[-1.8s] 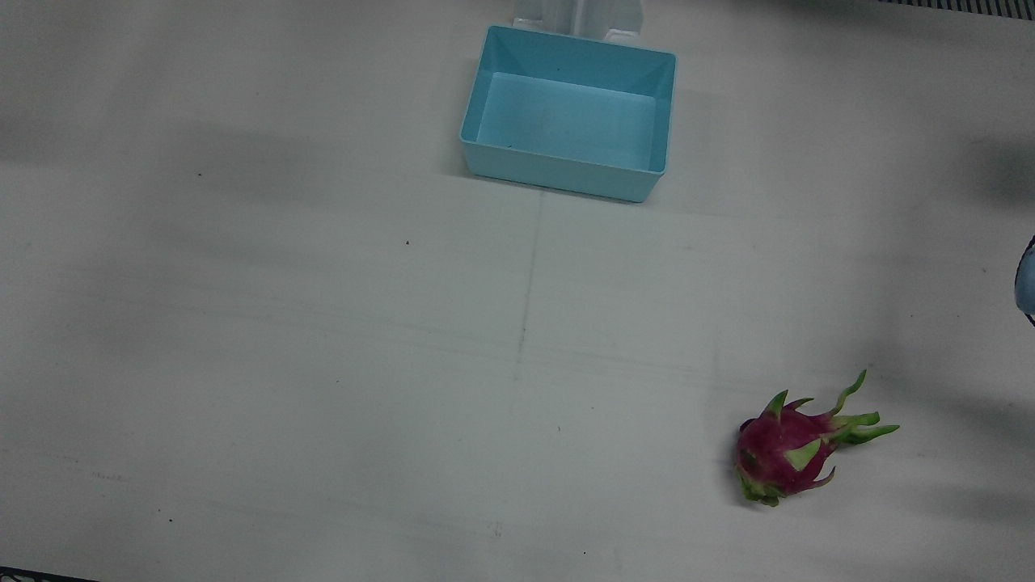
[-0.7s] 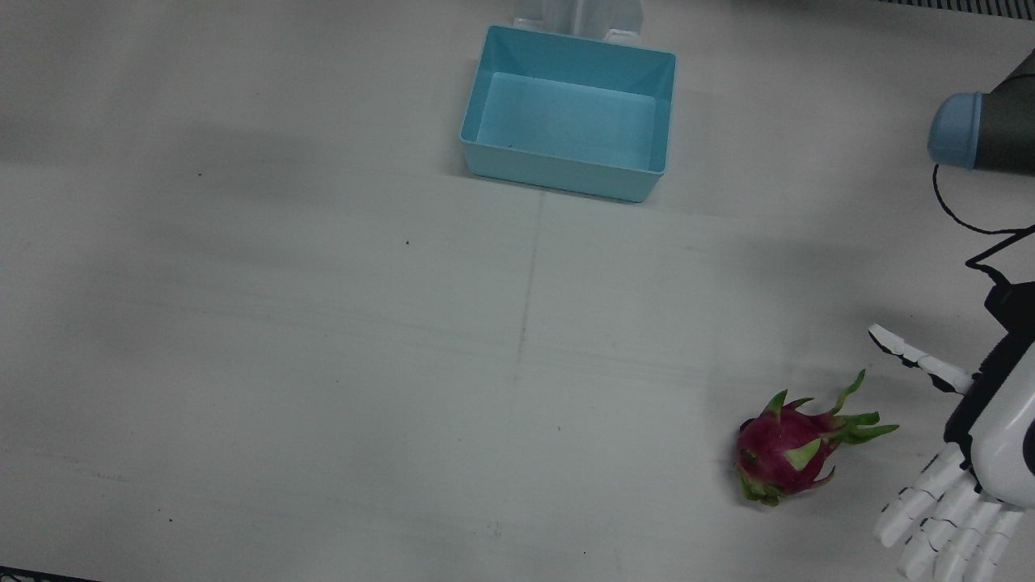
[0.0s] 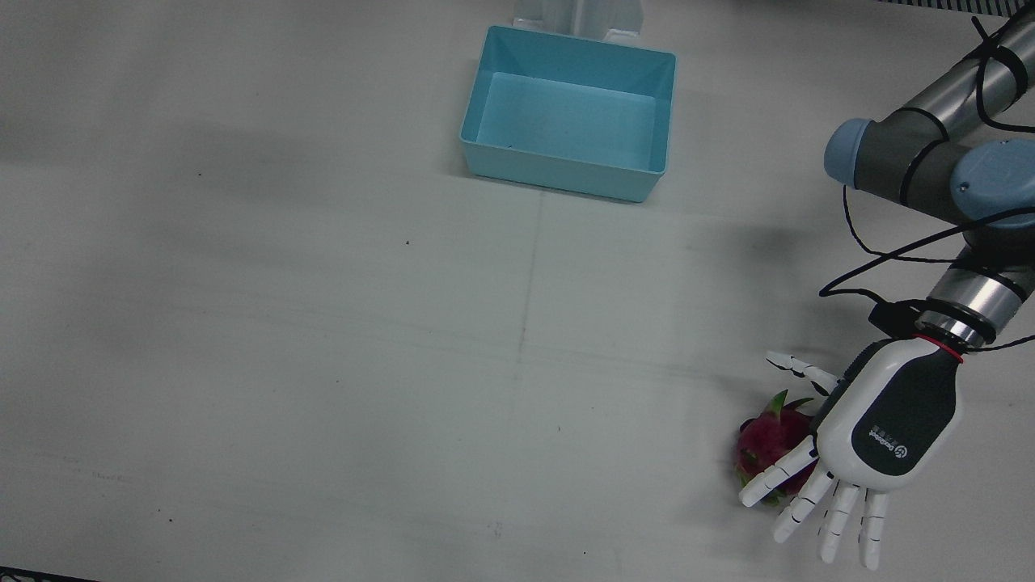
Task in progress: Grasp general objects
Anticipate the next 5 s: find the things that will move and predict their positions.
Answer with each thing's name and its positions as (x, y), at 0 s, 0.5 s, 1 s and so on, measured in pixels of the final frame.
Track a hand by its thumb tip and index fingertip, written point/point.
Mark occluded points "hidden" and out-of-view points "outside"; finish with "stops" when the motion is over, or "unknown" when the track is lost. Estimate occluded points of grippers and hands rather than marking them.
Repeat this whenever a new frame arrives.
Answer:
pink dragon fruit: (792, 448) (792, 448) (792, 445) (791, 437) (781, 435) (769, 433) (758, 432) (749, 436) (741, 436) stops
white five-fingered robot hand: (770, 357)/(746, 500) (784, 371)/(775, 522) (793, 378)/(793, 524) (794, 372)/(791, 488) (796, 382)/(791, 476) (798, 392)/(791, 466) (800, 402)/(790, 456) (776, 384)/(778, 469) (771, 364)/(752, 496) (757, 350)/(724, 496) (743, 343)/(703, 481)

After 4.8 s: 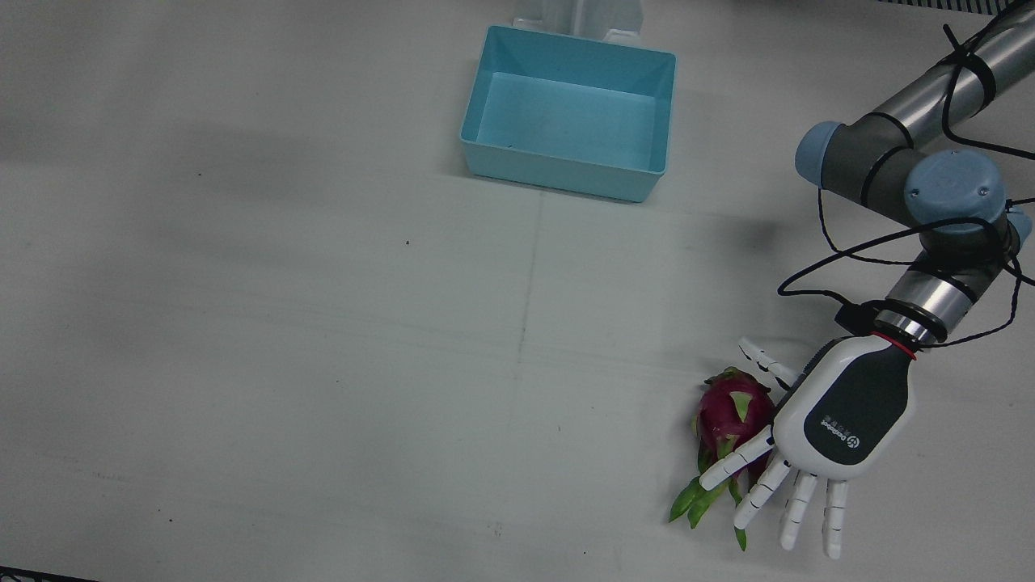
pink dragon fruit: (734, 435) (734, 435) (734, 435) (734, 435) (735, 435) (737, 436) (737, 436) (736, 436) (736, 423) (736, 410) (736, 397)
white five-fingered robot hand: (744, 343)/(705, 483) (741, 342)/(698, 478) (737, 341)/(691, 472) (739, 343)/(687, 468) (751, 347)/(694, 467) (766, 352)/(706, 467) (764, 352)/(703, 465) (762, 352)/(700, 462) (758, 349)/(705, 448) (755, 345)/(709, 434) (752, 341)/(713, 420)

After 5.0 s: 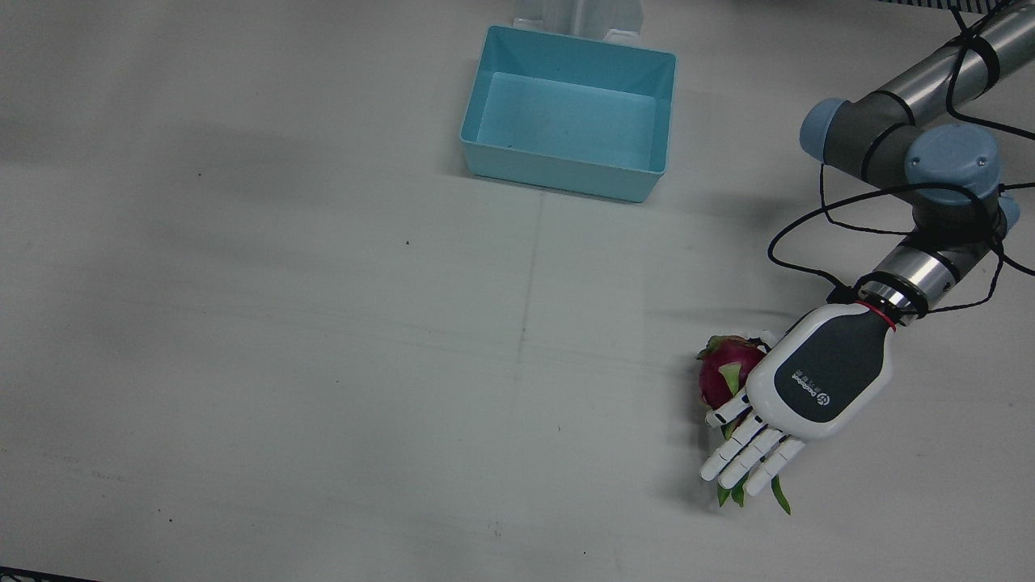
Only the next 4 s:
pink dragon fruit: (736, 396) (685, 315) (645, 241) (627, 179) (627, 125) (626, 72) (619, 54) (610, 43) (605, 36)
white five-fingered robot hand: (752, 341)/(713, 419) (710, 262)/(653, 335) (673, 190)/(607, 263) (660, 129)/(586, 202) (666, 77)/(585, 149) (672, 25)/(584, 95) (664, 13)/(577, 75) (653, 7)/(569, 60) (647, 3)/(564, 52)

